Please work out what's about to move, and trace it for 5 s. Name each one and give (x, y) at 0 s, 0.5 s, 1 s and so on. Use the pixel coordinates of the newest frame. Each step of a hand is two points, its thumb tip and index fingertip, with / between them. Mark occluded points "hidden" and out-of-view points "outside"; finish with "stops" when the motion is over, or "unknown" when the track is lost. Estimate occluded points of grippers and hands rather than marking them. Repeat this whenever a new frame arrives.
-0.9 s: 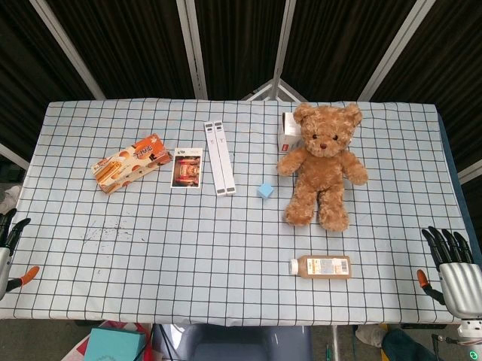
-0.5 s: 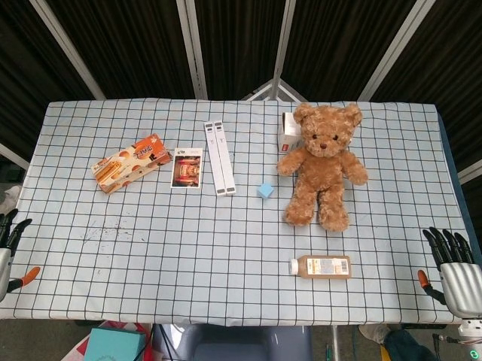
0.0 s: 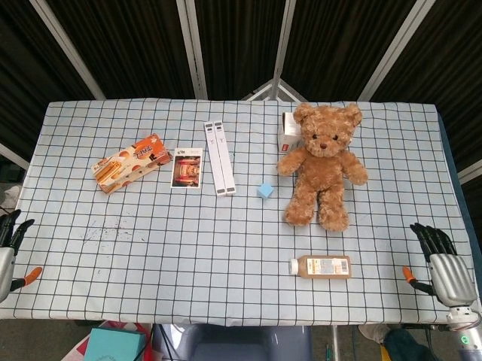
right robot hand: (404, 267)/(411, 225) (378, 223)/(389, 181) (364, 197)/(375, 165) (355, 183)/(365, 160) (352, 179)/(362, 162) (351, 177)/(362, 164) (349, 178)/(358, 166) (347, 177)/(357, 166) (352, 175)/(361, 163) stops

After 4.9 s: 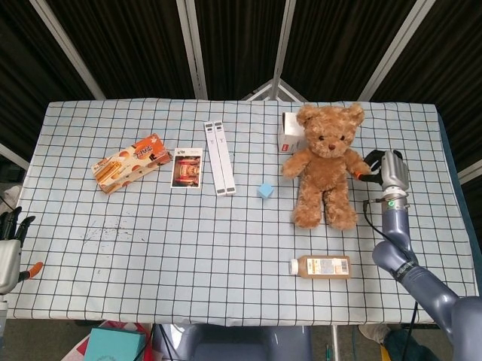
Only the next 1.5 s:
right robot hand: (355, 173)/(364, 161) (355, 173)/(364, 161) (359, 180)/(372, 158) (386, 194)/(401, 163)

